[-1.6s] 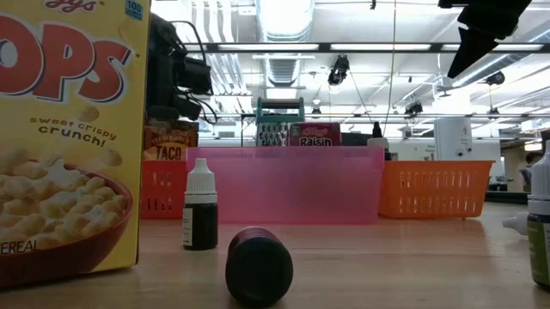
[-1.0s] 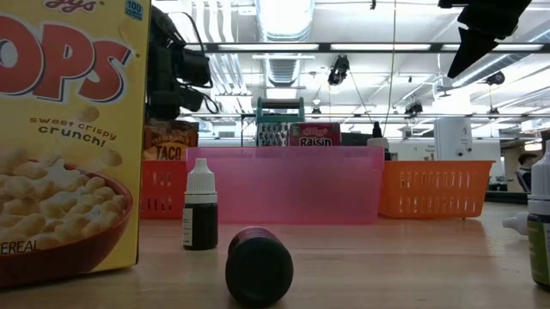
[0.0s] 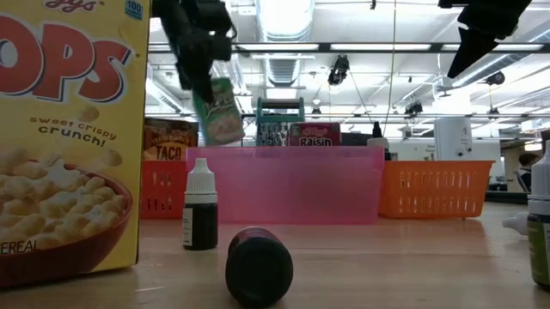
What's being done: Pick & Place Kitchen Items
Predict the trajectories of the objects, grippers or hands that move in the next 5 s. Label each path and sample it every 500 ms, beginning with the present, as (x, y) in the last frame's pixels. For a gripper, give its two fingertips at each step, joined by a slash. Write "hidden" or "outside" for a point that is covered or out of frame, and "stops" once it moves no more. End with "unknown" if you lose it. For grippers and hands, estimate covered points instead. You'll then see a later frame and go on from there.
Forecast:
green Apple Jacks cereal box: (218, 112) (228, 106) (237, 100) (247, 94) (251, 121) (256, 143) (257, 155) (258, 161) (258, 166) stops
robot's left gripper: (212, 94)/(212, 89) (231, 64)/(230, 56) (235, 68)/(235, 60) (240, 78)/(239, 72) (244, 107)/(242, 102) (253, 123)/(251, 120) (255, 132)/(252, 130) (256, 136)/(253, 135) (256, 145)/(253, 144) (257, 145)/(254, 144) (262, 128)/(259, 126)

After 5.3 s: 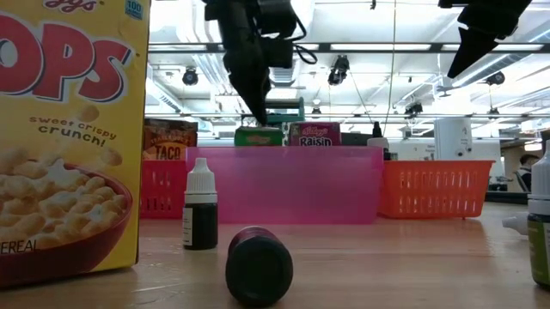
robot's left gripper: (263, 113)/(261, 110) (251, 93)/(249, 90) (249, 38)/(250, 30) (231, 8)/outside (182, 32)/(180, 24) (157, 64)/(157, 58) (159, 60)/(155, 50) (151, 56)/(149, 46) (147, 62)/(148, 54) (144, 65)/(148, 58) (136, 77)/(143, 71)

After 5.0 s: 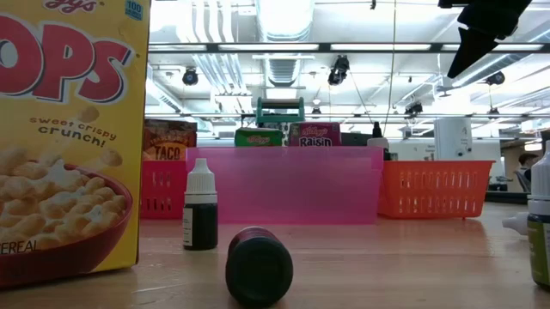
robot's left gripper: (136, 77)/(143, 71) (117, 72)/(118, 70) (82, 98)/(86, 102) (91, 113)/(93, 116) (72, 136)/(72, 140) (75, 142)/(74, 146) (72, 153)/(72, 157) (73, 158)/(73, 160) (75, 161)/(74, 163) (77, 161)/(76, 162) (79, 160)/(79, 162)

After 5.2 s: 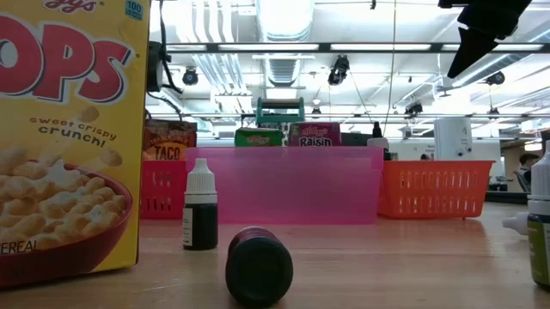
red liquid bottle with yellow cap: hidden hidden hidden hidden hidden (173, 80) (213, 70) (236, 37) hidden (265, 29) (267, 92)
robot's left gripper: (82, 161)/(82, 162) (81, 161)/(81, 162) (81, 161)/(81, 162) (85, 155)/(85, 156) (114, 98)/(115, 95) (171, 59)/(175, 53) (219, 59)/(222, 53) (235, 23)/(233, 12) outside outside (272, 82)/(259, 71)
robot's right gripper: (450, 77)/(450, 77) (450, 77)/(450, 77) (450, 77)/(450, 77) (450, 76)/(450, 76) (441, 73)/(441, 73) outside (356, 22)/(356, 22) (364, 35)/(364, 35) stops

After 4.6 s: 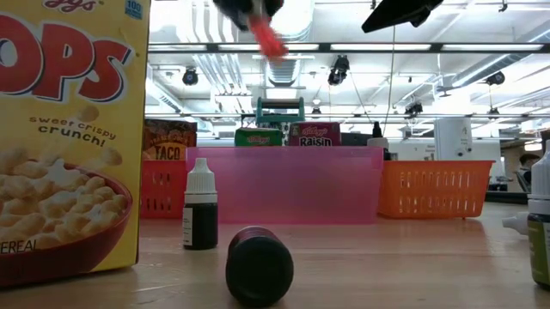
red liquid bottle with yellow cap: (265, 29) (268, 107) (271, 185) (276, 188) stops
robot's left gripper: (264, 11)/outside (275, 97)/(262, 88) (271, 153)/(259, 151) (271, 156)/(255, 154) (243, 104)/(223, 96) (253, 2)/outside outside outside stops
robot's right gripper: (364, 31)/(364, 31) (364, 32)/(364, 32) (367, 36)/(367, 36) (368, 38)/(368, 38) (374, 51)/(374, 51) (410, 112)/(410, 112) (414, 149)/(416, 149) (413, 166)/(428, 166) (418, 168)/(435, 168) (429, 184)/(449, 183) (425, 199)/(445, 198)

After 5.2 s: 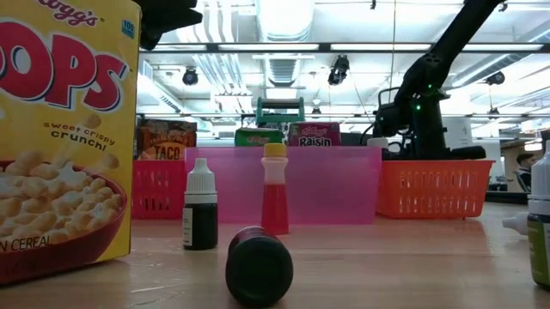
small dark bottle: hidden hidden hidden hidden hidden (403, 78) (369, 1) hidden hidden hidden hidden
robot's left gripper: outside (204, 0)/outside (203, 2)/outside (203, 2)/outside (204, 6)/outside (215, 4)/outside outside outside outside outside outside
robot's right gripper: (427, 199)/(444, 197) (432, 199)/(440, 198) (433, 199)/(439, 198) (434, 197)/(438, 197) (421, 157)/(425, 157) (391, 70)/(394, 74) outside outside outside stops

